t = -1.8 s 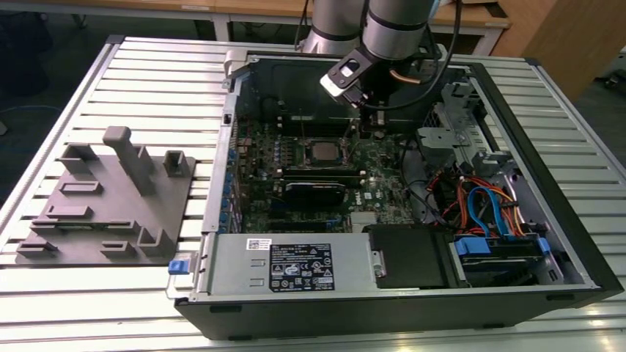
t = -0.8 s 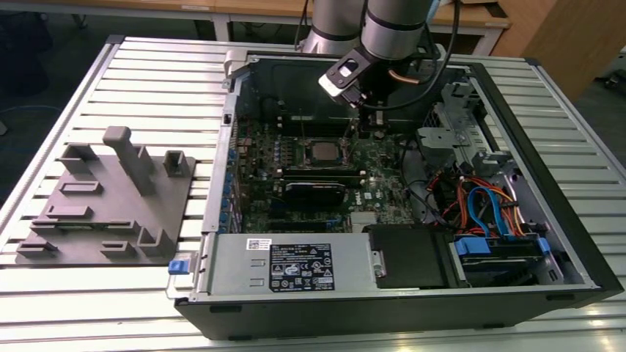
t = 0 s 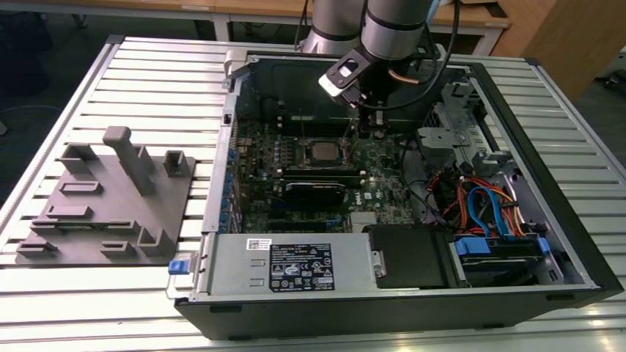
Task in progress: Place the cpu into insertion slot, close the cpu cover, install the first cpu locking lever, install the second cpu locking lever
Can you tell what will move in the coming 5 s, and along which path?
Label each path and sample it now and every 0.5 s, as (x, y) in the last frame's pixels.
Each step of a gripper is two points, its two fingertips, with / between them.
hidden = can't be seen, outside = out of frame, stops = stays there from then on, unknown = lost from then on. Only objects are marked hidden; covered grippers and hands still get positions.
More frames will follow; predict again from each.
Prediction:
metal cpu cover: (347, 141) (347, 141) (346, 141) (346, 141) (345, 140) (345, 140) (343, 140) (332, 147) (325, 151) stops

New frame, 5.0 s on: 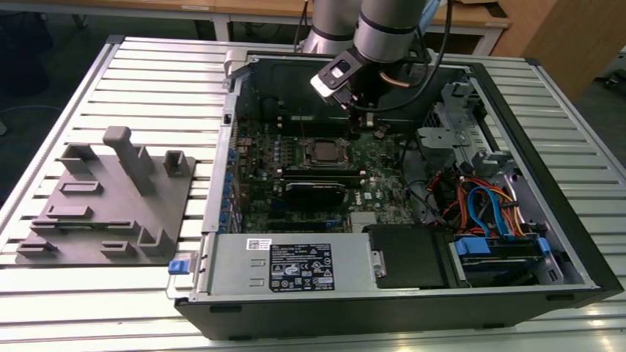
gripper: (349, 144)/(349, 144) (341, 144)/(341, 144) (331, 145)/(331, 144) (324, 147)/(324, 147) (320, 149)/(320, 149) (320, 149)/(320, 149) (319, 149)/(319, 149) (318, 150)/(318, 149) (316, 151)/(316, 150) (313, 151)/(313, 151) (312, 153)/(312, 153)

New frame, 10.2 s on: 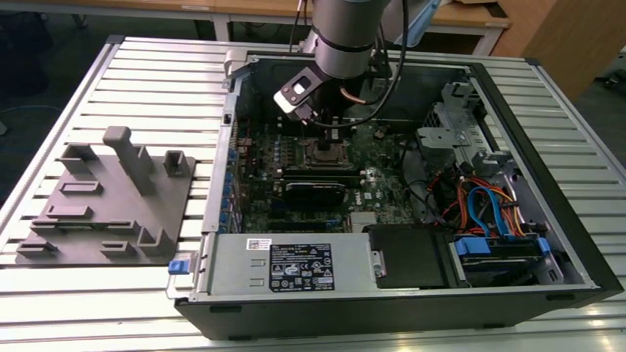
gripper: (322, 154)/(322, 154) (323, 154)/(323, 154) (324, 154)/(323, 154) (324, 154)/(324, 154) (324, 152)/(324, 151) (324, 148)/(324, 148) (325, 143)/(325, 143) stops

